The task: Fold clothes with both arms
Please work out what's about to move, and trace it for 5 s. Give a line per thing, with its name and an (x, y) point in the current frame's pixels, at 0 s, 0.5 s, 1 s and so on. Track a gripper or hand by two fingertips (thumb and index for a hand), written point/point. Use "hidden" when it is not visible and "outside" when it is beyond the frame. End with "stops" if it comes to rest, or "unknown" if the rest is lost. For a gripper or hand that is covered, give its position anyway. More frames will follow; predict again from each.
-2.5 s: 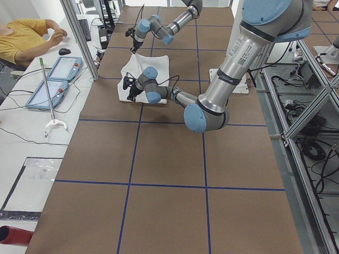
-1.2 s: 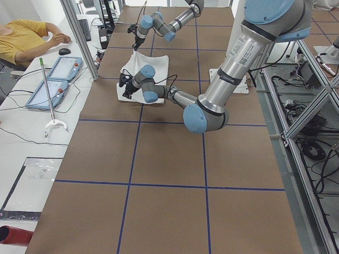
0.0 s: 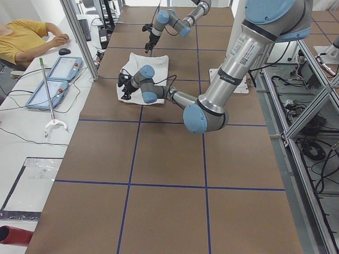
white cloth garment: (144, 78) (144, 78) (144, 78) (144, 78) (144, 78) (144, 78) (146, 78) (149, 77) (159, 74) (168, 72) (178, 70)
hand on the left: (63, 35)/(69, 37) (63, 36)/(69, 37) (64, 36)/(69, 38) (64, 36)/(69, 38) (32, 29)/(34, 28) (2, 24)/(0, 20) (3, 35)/(1, 31) (3, 44)/(1, 41) (3, 39)/(1, 36) (3, 31)/(0, 27) (3, 22)/(0, 18)
robot's left gripper: (123, 98)/(123, 92) (123, 98)/(123, 92) (123, 98)/(123, 91) (123, 98)/(123, 91) (123, 98)/(123, 91) (123, 96)/(123, 89) (123, 96)/(124, 89) (123, 96)/(124, 89) (124, 96)/(125, 89) (127, 98)/(128, 86) (139, 94)/(139, 81)
robot's right gripper: (146, 53)/(150, 51) (158, 56)/(164, 53) (161, 56)/(167, 54) (161, 57)/(167, 54) (162, 58)/(169, 55) (164, 58)/(169, 57) (167, 58)/(167, 58) (173, 55)/(173, 55) (193, 54)/(193, 54) (213, 54)/(213, 54) (205, 53)/(209, 49)

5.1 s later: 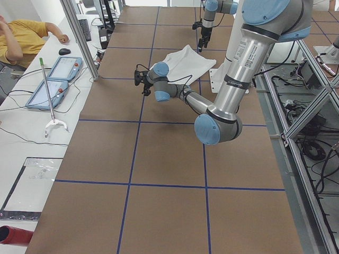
white cloth garment: (179, 70) (179, 70) (179, 70) (179, 70) (177, 71) (171, 75) (164, 77) (156, 79) stops
hand on the left: (3, 21)/(0, 17) (25, 33)/(26, 32) (44, 44)/(48, 47) (30, 58)/(35, 60) (23, 66)/(28, 68) (24, 68)/(29, 68) (25, 69)/(30, 68) (26, 67)/(32, 66) stops
hand on the right: (60, 40)/(66, 43) (57, 40)/(62, 42) (54, 38)/(59, 41) (56, 29)/(61, 29) (57, 23)/(63, 23) (57, 23)/(63, 23) (52, 30)/(57, 30) (42, 42)/(47, 41) (39, 45)/(45, 45) stops
robot's left gripper: (143, 93)/(142, 80) (167, 87)/(163, 76) (177, 92)/(173, 80) (180, 97)/(175, 87) (178, 94)/(177, 90) (165, 93)/(165, 93) (137, 92)/(137, 92) (126, 88)/(126, 88) (123, 87)/(123, 83) (128, 88)/(128, 83) (134, 91)/(134, 85)
robot's right gripper: (200, 52)/(205, 48) (177, 50)/(183, 48) (173, 50)/(179, 48) (172, 50)/(179, 48) (172, 50)/(178, 48) (172, 50)/(178, 48) (172, 51)/(178, 48) (172, 51)/(178, 48) (169, 54)/(176, 51) (163, 60)/(167, 55) (153, 72)/(156, 65)

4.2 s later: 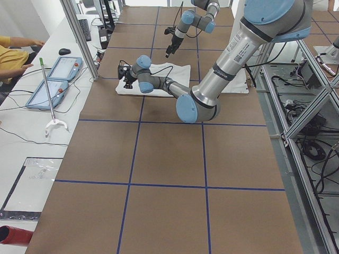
hand on the left: (27, 66)/(33, 65) (27, 66)/(34, 65) (29, 65)/(35, 64) (44, 52)/(49, 52) (56, 41)/(61, 42) stops
hand on the right: (39, 44)/(45, 44) (39, 44)/(44, 45) (40, 43)/(45, 45) (50, 41)/(53, 44) (57, 40)/(60, 43) stops
robot's left gripper: (125, 87)/(125, 82) (132, 90)/(132, 84) (134, 91)/(134, 85) (134, 91)/(134, 85) (134, 91)/(134, 85) (134, 90)/(134, 84) stops
robot's right gripper: (167, 58)/(172, 54) (158, 67)/(161, 61) (148, 74)/(151, 66) (144, 75)/(145, 66) (143, 71)/(144, 62) (147, 63)/(148, 54) (149, 58)/(149, 50) (161, 59)/(165, 54) (175, 62)/(182, 59) (184, 67)/(192, 65) (186, 70)/(193, 68)

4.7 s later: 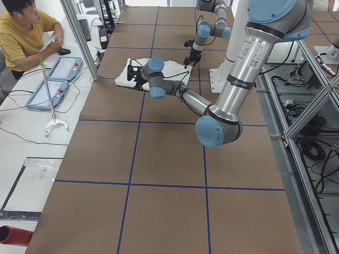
hand on the left: (57, 43)/(62, 44) (57, 42)/(63, 42) (58, 40)/(63, 41) (59, 39)/(64, 39) stops
hand on the right: (56, 39)/(59, 43) (58, 38)/(61, 43) (60, 38)/(63, 42) (61, 38)/(65, 42) stops
robot's left gripper: (135, 88)/(135, 82) (135, 89)/(136, 83) (136, 89)/(136, 82) (136, 89)/(136, 83) (136, 89)/(136, 83) (137, 89)/(137, 82) (137, 88)/(137, 81) (147, 85)/(146, 78) (172, 87)/(170, 80) (185, 91)/(183, 84) (190, 92)/(188, 85)
robot's right gripper: (185, 69)/(193, 66) (186, 70)/(193, 68) (185, 70)/(189, 69) (185, 71)/(189, 69) (185, 71)/(188, 70) (186, 69)/(186, 69) (186, 67)/(187, 67) (188, 66)/(189, 66) stops

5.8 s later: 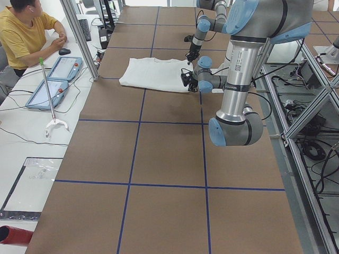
white cloth garment: (157, 75) (161, 74) (165, 74) (170, 73) (169, 73) (164, 73) (160, 74) (157, 74) stops
robot's left gripper: (189, 90)/(189, 90) (190, 86)/(190, 85) (198, 76)/(198, 76) (204, 64)/(204, 64) (190, 64)/(190, 64) (170, 66)/(170, 66) (156, 71)/(155, 71) (140, 84)/(139, 79) (132, 92)/(131, 80) (129, 102)/(132, 91) (119, 122)/(128, 110)
robot's right gripper: (189, 65)/(189, 65) (189, 64)/(189, 64) (193, 61)/(193, 61) (195, 52)/(196, 52) (183, 49)/(184, 49) (167, 50)/(167, 50) (152, 55)/(153, 55) (136, 59)/(140, 56) (129, 45)/(134, 40) (132, 27)/(136, 22) (143, 10)/(143, 6)

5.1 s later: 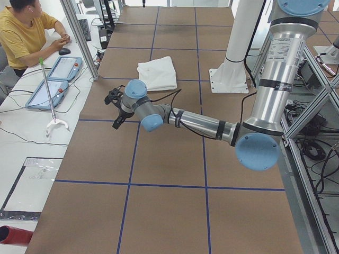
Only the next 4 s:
robot's left gripper: (117, 126)/(127, 114) (108, 152)/(121, 140) (109, 157)/(123, 143) (121, 158)/(132, 142) (131, 162)/(141, 146) (132, 151)/(143, 135) (143, 154)/(154, 138) (142, 159)/(152, 143) (140, 158)/(151, 142)
robot's right gripper: (144, 8)/(145, 4) outside outside outside (156, 2)/outside (158, 2)/outside (163, 2)/outside stops

